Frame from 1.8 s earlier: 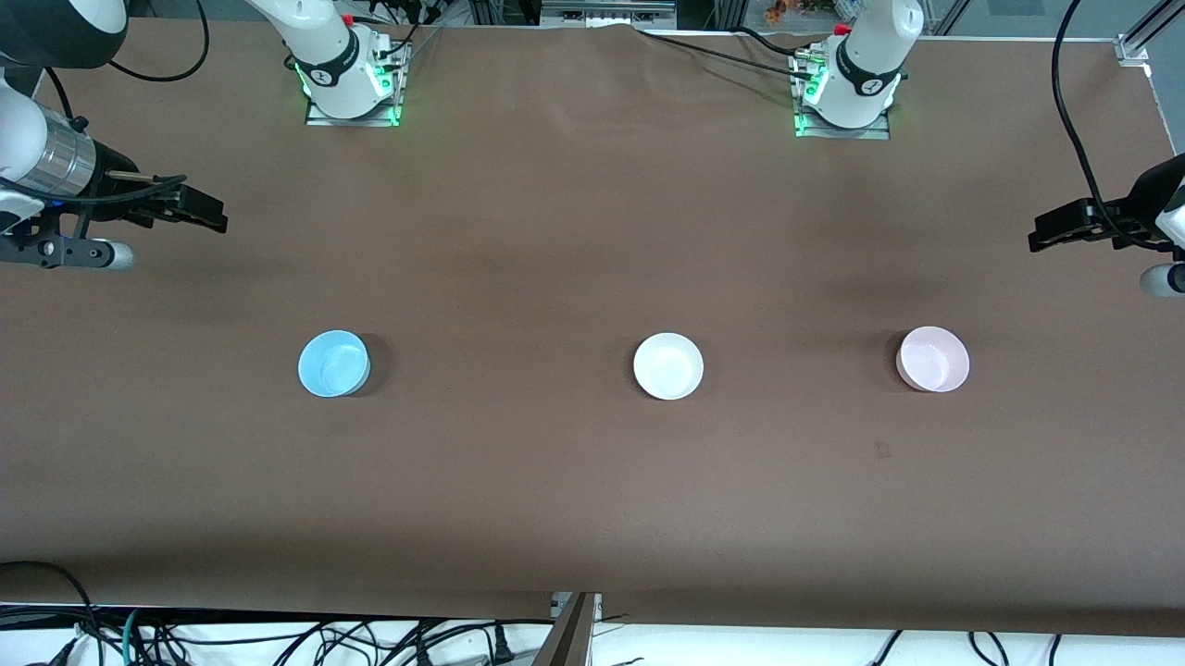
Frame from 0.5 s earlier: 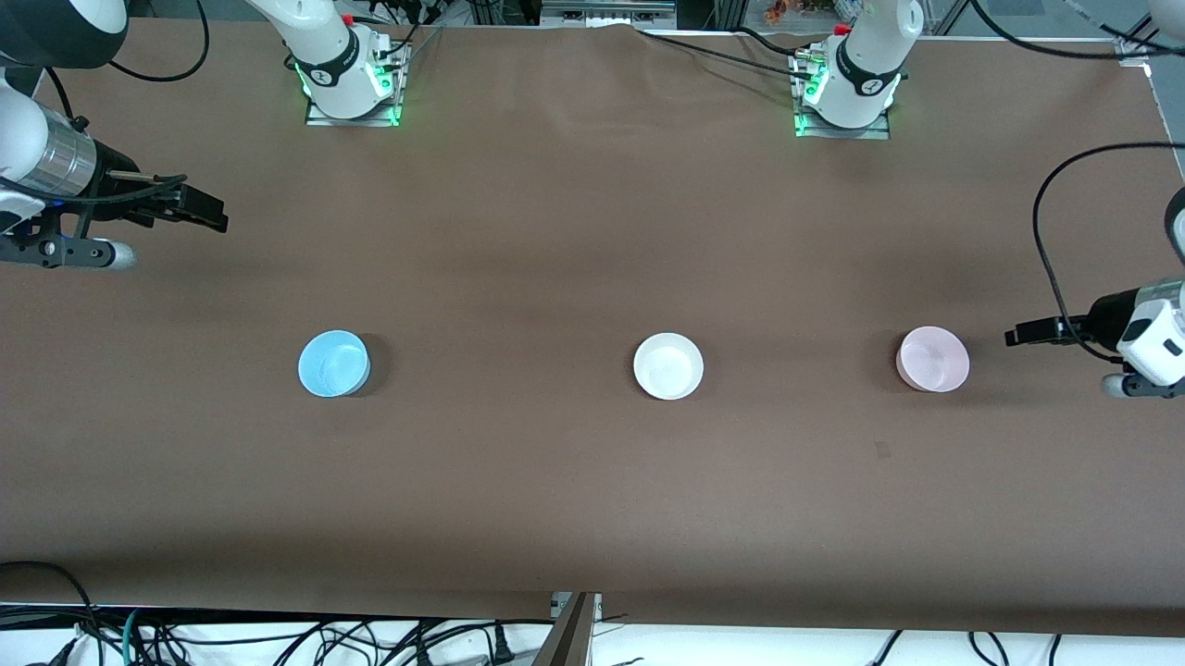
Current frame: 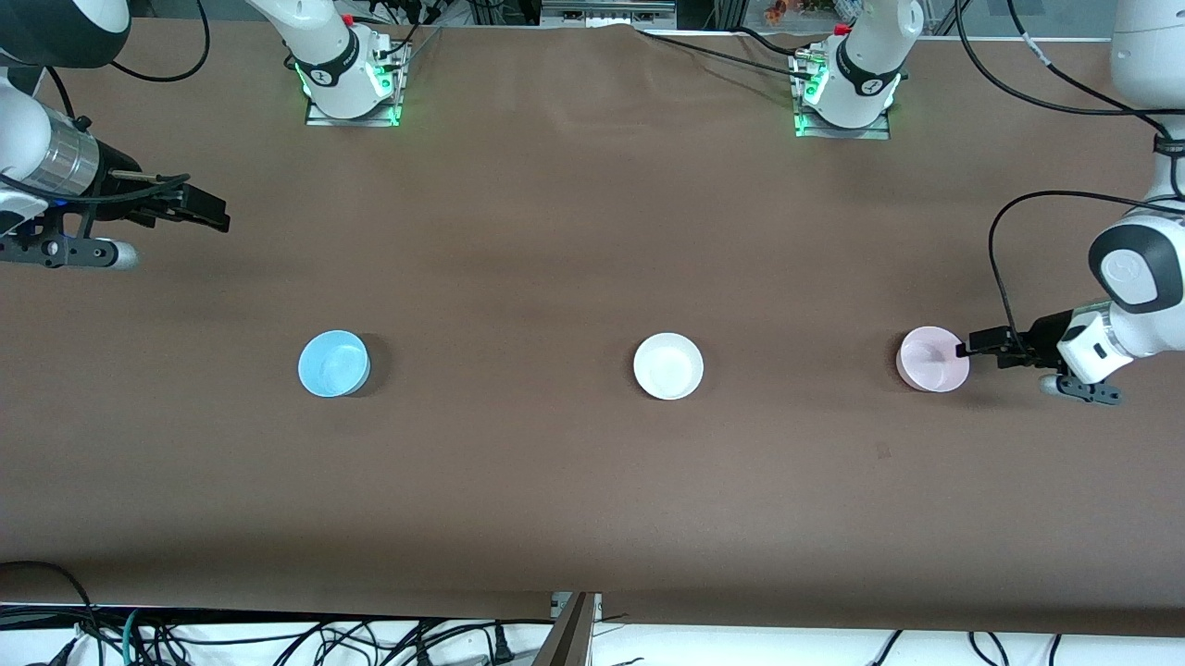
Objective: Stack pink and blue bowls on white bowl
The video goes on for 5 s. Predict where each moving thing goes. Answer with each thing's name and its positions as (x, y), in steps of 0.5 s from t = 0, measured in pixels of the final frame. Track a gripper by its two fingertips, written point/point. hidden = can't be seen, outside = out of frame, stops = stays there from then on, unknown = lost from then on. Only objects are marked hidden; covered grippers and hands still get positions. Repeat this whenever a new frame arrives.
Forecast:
pink bowl: (933, 359) (933, 359) (933, 359) (935, 359) (930, 370) (884, 376) (838, 382) (782, 380) (720, 372) (692, 366) (678, 360)
robot's left gripper: (960, 353)/(999, 362) (956, 353)/(991, 365) (957, 362)/(972, 367) (964, 367)/(965, 367) (960, 377)/(962, 377) (912, 383)/(913, 383) (869, 385)/(870, 385) (816, 388)/(817, 388) (752, 376)/(754, 376) (711, 362)/(712, 362) (704, 360)/(706, 360)
robot's right gripper: (156, 221)/(223, 226) (253, 213)/(322, 204) (334, 192)/(404, 179) (488, 103)/(547, 73) (494, 87)/(554, 55) (405, 190)/(474, 170) (317, 333)/(379, 331) (290, 363)/(347, 368) (291, 382)/(340, 392) (283, 378)/(327, 390) (286, 374)/(330, 382)

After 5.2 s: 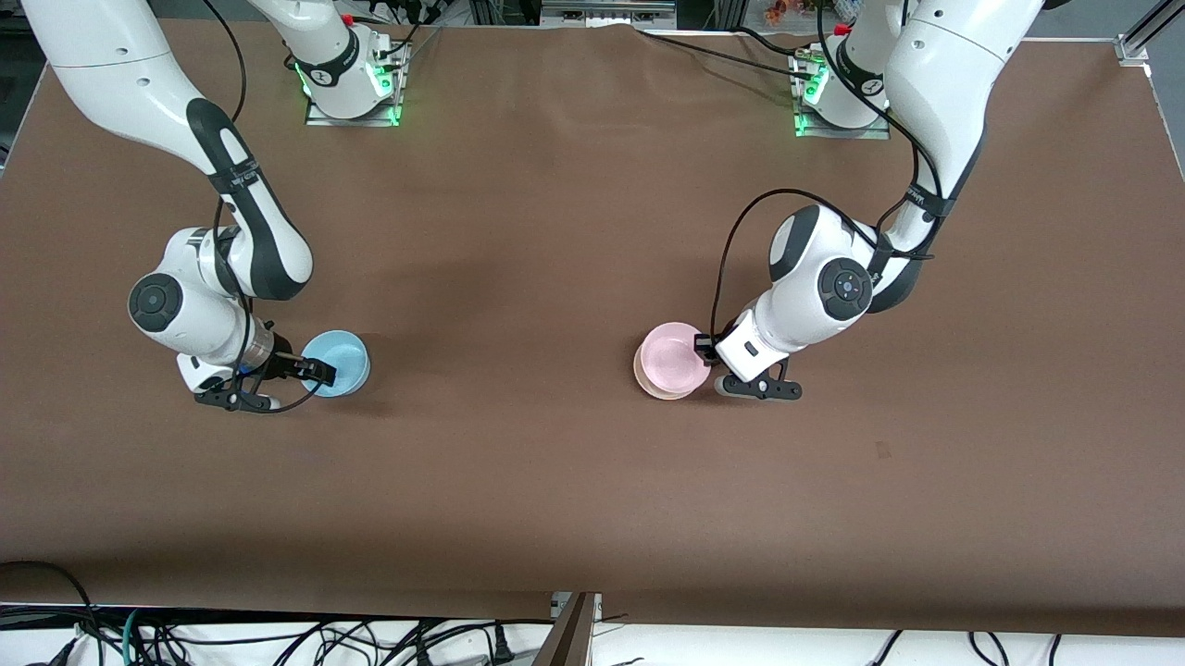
blue bowl: (333, 363) (333, 363) (333, 363) (333, 363) (333, 363) (342, 369) (415, 362) (534, 344) (654, 326) (673, 345) (670, 357)
robot's left gripper: (706, 360)/(707, 361) (702, 361)/(703, 362) (698, 361)/(699, 361) (691, 365)/(713, 367) (767, 375)/(817, 371) (922, 336)/(977, 321) (1017, 283)/(1090, 271) stops
robot's right gripper: (285, 374)/(328, 382) (289, 374)/(321, 379) (288, 364)/(314, 369) (291, 361)/(317, 365) (296, 361)/(315, 364) (305, 364)/(306, 364) (351, 371)/(352, 371) (497, 333)/(498, 333) (616, 326)/(617, 326) (641, 345)/(642, 345) (637, 354)/(638, 354)

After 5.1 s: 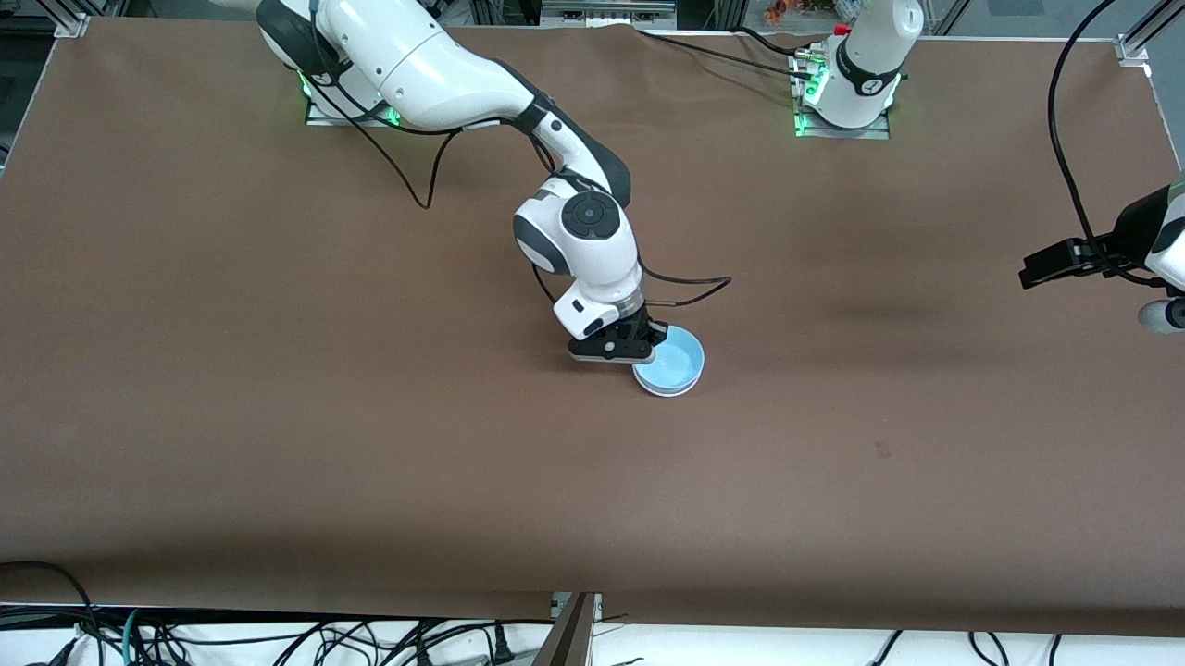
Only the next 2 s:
robot's right gripper: (634, 356)/(635, 356) (628, 363)/(629, 363) (606, 370)/(635, 373) (554, 381)/(589, 386) (364, 339)/(418, 337)

